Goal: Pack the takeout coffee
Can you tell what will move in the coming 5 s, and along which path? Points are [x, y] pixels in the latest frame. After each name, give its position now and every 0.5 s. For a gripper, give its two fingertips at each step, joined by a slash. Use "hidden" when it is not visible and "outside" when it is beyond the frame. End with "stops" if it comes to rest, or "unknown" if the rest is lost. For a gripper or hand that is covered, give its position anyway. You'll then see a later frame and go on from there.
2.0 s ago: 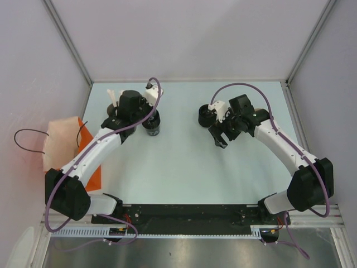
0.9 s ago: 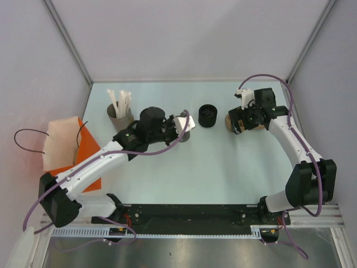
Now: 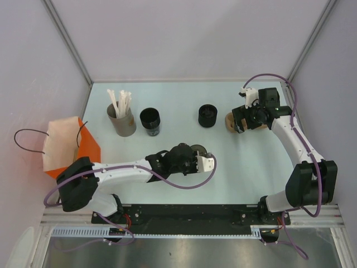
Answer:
black cup lid: [208, 112] [208, 112] [208, 112] [208, 112] [208, 112] [208, 112] [208, 112] [209, 112] [208, 109] [210, 104] [205, 110]
robot's left gripper: [200, 163]/[200, 163] [199, 159]/[200, 166] [193, 138]/[198, 159] [161, 119]/[172, 137] [156, 123]/[167, 140] stops
robot's right gripper: [235, 129]/[252, 122] [235, 129]/[251, 122] [232, 129]/[248, 122] [212, 121]/[225, 111] [198, 111]/[209, 104] [199, 118]/[207, 111] [202, 119]/[206, 116] [203, 118]/[204, 117] [202, 115]/[203, 114] [205, 109]/[205, 109] [201, 116]/[202, 115]

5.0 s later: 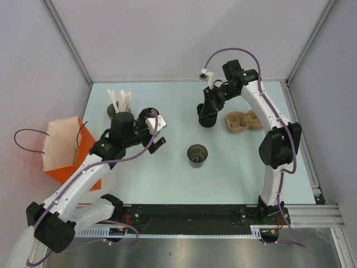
black cup lid: [205, 110] [201, 120] [198, 129] [197, 134] [197, 134] [196, 134] [195, 134] [193, 133] [194, 136] [193, 135] [191, 135]
robot's left gripper: [155, 123]/[166, 141] [175, 119]/[179, 140] [187, 126]/[189, 147] [194, 128]/[195, 149] [194, 131]/[195, 143] [194, 134]/[195, 139] [190, 129]/[191, 135] [190, 132]/[191, 138] [189, 136]/[189, 141] [188, 134]/[187, 139] [188, 132]/[188, 139]
robot's right gripper: [201, 116]/[202, 115] [197, 125]/[198, 124] [195, 134]/[195, 133] [193, 138]/[193, 137] [193, 138]/[193, 137] [195, 134]/[197, 129] [208, 136]/[210, 121] [203, 133]/[207, 114] [202, 139]/[202, 120] [203, 142]/[201, 127] [198, 137]/[197, 131]

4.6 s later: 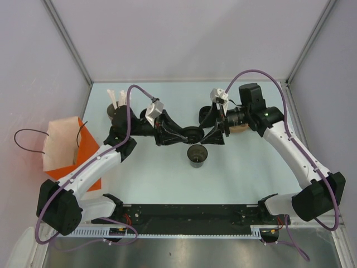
black cup lid: [193, 135] [190, 136] [192, 137] [192, 142] [193, 148] [193, 152] [194, 150] [195, 148] [195, 146] [191, 141] [181, 126]
robot's left gripper: [188, 134]/[188, 139] [188, 129]/[188, 140] [186, 125]/[187, 141] [183, 110]/[184, 132] [190, 136]/[188, 154] [191, 139]/[189, 154] [195, 141]/[193, 153] [197, 144]/[196, 154] [197, 146]/[197, 149] [193, 139]/[193, 141] [183, 123]/[185, 124]
robot's right gripper: [200, 142]/[199, 128] [198, 136]/[197, 133] [199, 136]/[199, 133] [196, 149]/[195, 146] [197, 153]/[197, 149] [198, 151]/[197, 148] [199, 149]/[199, 146] [199, 147]/[199, 143] [198, 147]/[198, 144] [205, 138]/[208, 125] [191, 129]/[197, 116]

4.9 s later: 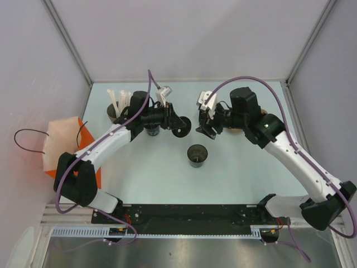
black cup lid: [181, 127] [179, 123] [178, 123] [177, 122] [176, 124] [184, 123] [206, 114] [215, 117] [212, 125] [202, 141] [199, 153]
robot's left gripper: [184, 124]/[186, 125] [180, 120]/[182, 119] [180, 119]/[182, 118] [178, 119]/[181, 118] [176, 118]/[181, 117] [165, 109]/[174, 107] [160, 102]/[172, 105] [153, 111]/[164, 128] [153, 125]/[162, 142] [143, 121]/[155, 138] [142, 120]/[155, 136]
robot's right gripper: [197, 129]/[202, 115] [182, 133]/[187, 121] [174, 134]/[179, 125] [172, 132]/[175, 128] [173, 129]/[173, 129] [182, 128]/[182, 128] [206, 119]/[206, 119] [213, 122]/[213, 122] [209, 131]/[209, 131] [201, 146]/[201, 146] [199, 155]/[199, 155]

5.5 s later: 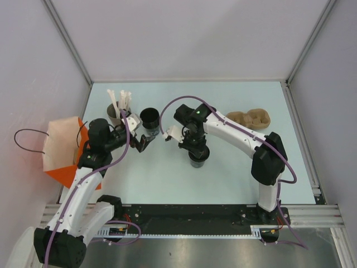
robot's left gripper: [142, 120]/[154, 136] [142, 120]/[154, 136] [142, 120]/[154, 136] [142, 120]/[154, 136] [142, 120]/[154, 136] [142, 120]/[154, 136] [152, 125]/[162, 141] [158, 111]/[170, 129] [177, 127]/[186, 143] [182, 132]/[190, 146] [185, 138]/[193, 152]
robot's right gripper: [198, 156]/[198, 156] [196, 157]/[196, 157] [197, 158]/[197, 158] [197, 159]/[197, 157] [196, 160]/[197, 158] [194, 154]/[195, 146] [214, 139]/[225, 125] [216, 131]/[230, 119] [216, 138]/[227, 129] [214, 140]/[223, 131] [211, 143]/[219, 134]

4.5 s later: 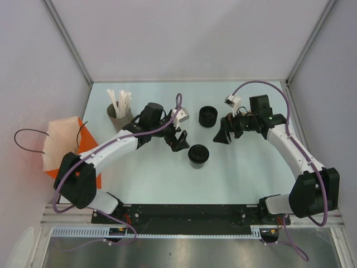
robot's left gripper: [182, 132]/[189, 146] [185, 137]/[192, 151] [187, 138]/[195, 151] [187, 139]/[195, 152] [187, 139]/[195, 152] [187, 140]/[195, 152] [188, 140]/[195, 153] [188, 140]/[196, 152] [188, 139]/[196, 150] [190, 138]/[197, 148] [190, 137]/[198, 147]
robot's right gripper: [214, 140]/[223, 131] [211, 143]/[220, 134] [207, 147]/[216, 138] [204, 152]/[210, 143] [202, 153]/[208, 145] [201, 151]/[207, 145] [199, 151]/[205, 146] [199, 152]/[204, 147] [198, 152]/[202, 148] [197, 152]/[201, 148] [197, 152]/[204, 146]

